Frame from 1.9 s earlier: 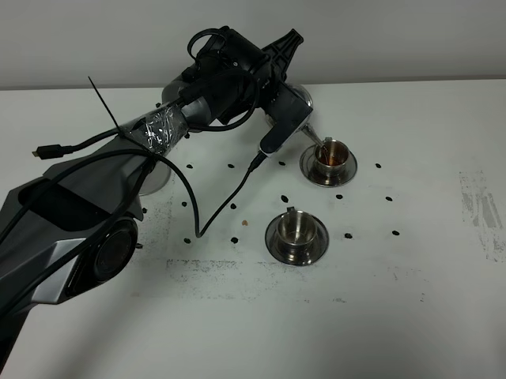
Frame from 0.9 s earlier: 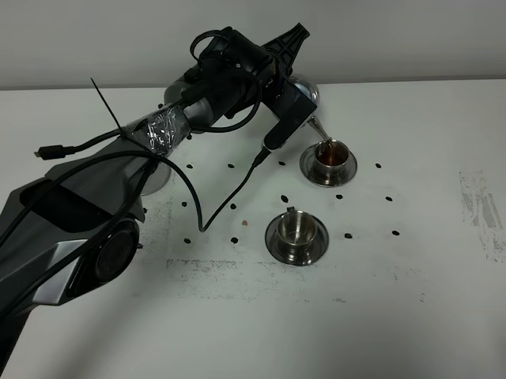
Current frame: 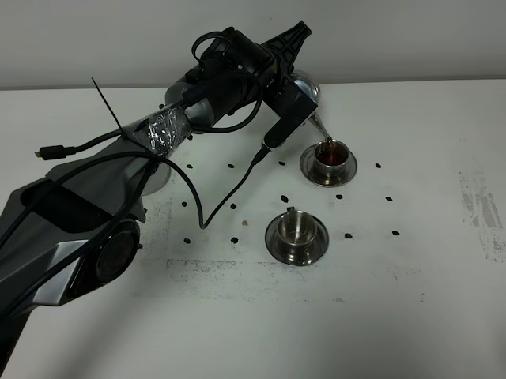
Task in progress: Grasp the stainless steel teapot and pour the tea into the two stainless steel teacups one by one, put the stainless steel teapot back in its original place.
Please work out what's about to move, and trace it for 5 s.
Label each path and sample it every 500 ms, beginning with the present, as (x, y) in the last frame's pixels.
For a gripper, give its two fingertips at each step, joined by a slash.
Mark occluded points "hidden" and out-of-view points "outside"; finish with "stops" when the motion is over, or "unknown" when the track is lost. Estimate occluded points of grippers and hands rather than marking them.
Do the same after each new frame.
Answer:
stainless steel teapot: (295, 96) (295, 95) (296, 95) (297, 95) (298, 95) (298, 96) (298, 98) (293, 80) (284, 63) (276, 85) (268, 108)
black robot gripper: (275, 74)/(272, 81) (275, 73)/(272, 80) (276, 73)/(273, 80) (278, 73)/(274, 80) (278, 73)/(275, 80) (278, 74)/(274, 81) (275, 77)/(272, 84) (263, 68)/(262, 75) (248, 62)/(250, 69) (243, 90)/(247, 96) (238, 117)/(244, 123)

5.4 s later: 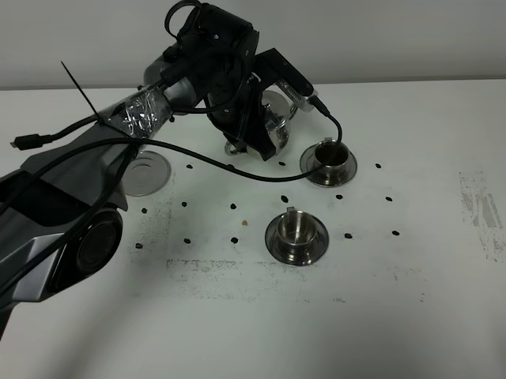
stainless steel teapot: (262, 125) (263, 87) (256, 65) (237, 80) (224, 131) (226, 155) (235, 165) (243, 174) (245, 168) (254, 161) (255, 154)
black robot gripper: (235, 137)/(242, 143) (233, 103)/(240, 109) (223, 83)/(231, 89) (201, 95)/(208, 101) (185, 133)/(189, 141) (190, 146)/(190, 155) (203, 148)/(201, 156) (216, 151)/(212, 158) (223, 142)/(218, 149) (234, 135)/(228, 141) (238, 128)/(231, 134)

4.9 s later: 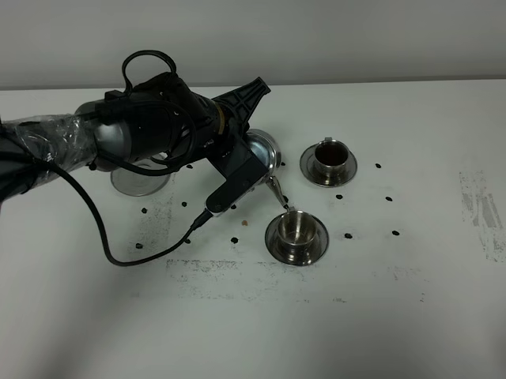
stainless steel teapot: (254, 156) (258, 151) (263, 149) (266, 148) (267, 148) (268, 147) (268, 146) (269, 145) (270, 144) (271, 144) (274, 144)
black robot gripper: (236, 130)/(230, 135) (241, 125)/(235, 130) (248, 123)/(241, 129) (251, 122)/(245, 128) (253, 122)/(246, 127) (255, 122)/(248, 126) (257, 121)/(249, 125) (258, 120)/(251, 124) (259, 119)/(252, 123) (261, 119)/(254, 123) (264, 119)/(257, 123)

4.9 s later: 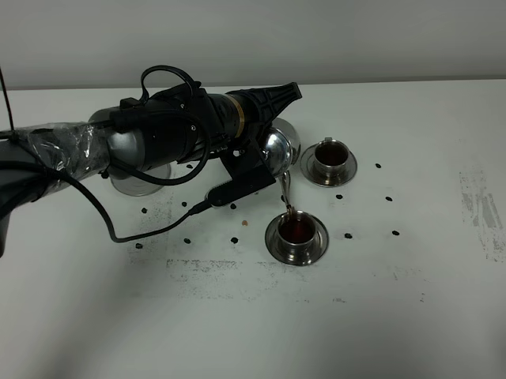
stainless steel teapot: (274, 144) (274, 144) (274, 144) (274, 144) (275, 145) (275, 149) (259, 158) (243, 166) (229, 174) (222, 176) (187, 154)
black robot gripper: (264, 119)/(257, 123) (264, 119)/(257, 123) (264, 119)/(257, 123) (264, 119)/(257, 123) (264, 120)/(257, 124) (260, 126)/(254, 131) (238, 149)/(237, 154) (215, 172)/(219, 177) (197, 193)/(204, 198) (192, 195)/(199, 201) (160, 174)/(167, 180)

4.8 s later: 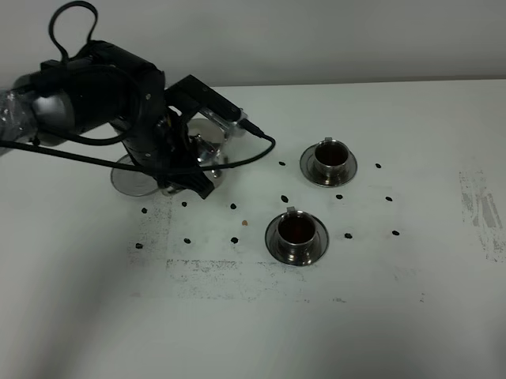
stainless steel teapot: (199, 155) (162, 151) (128, 148) (130, 154) stops
black robot gripper: (171, 175)/(178, 181) (136, 173)/(144, 178) (105, 171)/(113, 176) (108, 176)/(115, 181) (108, 179)/(120, 185) (108, 179)/(126, 187) (111, 172)/(134, 182) outside outside outside outside

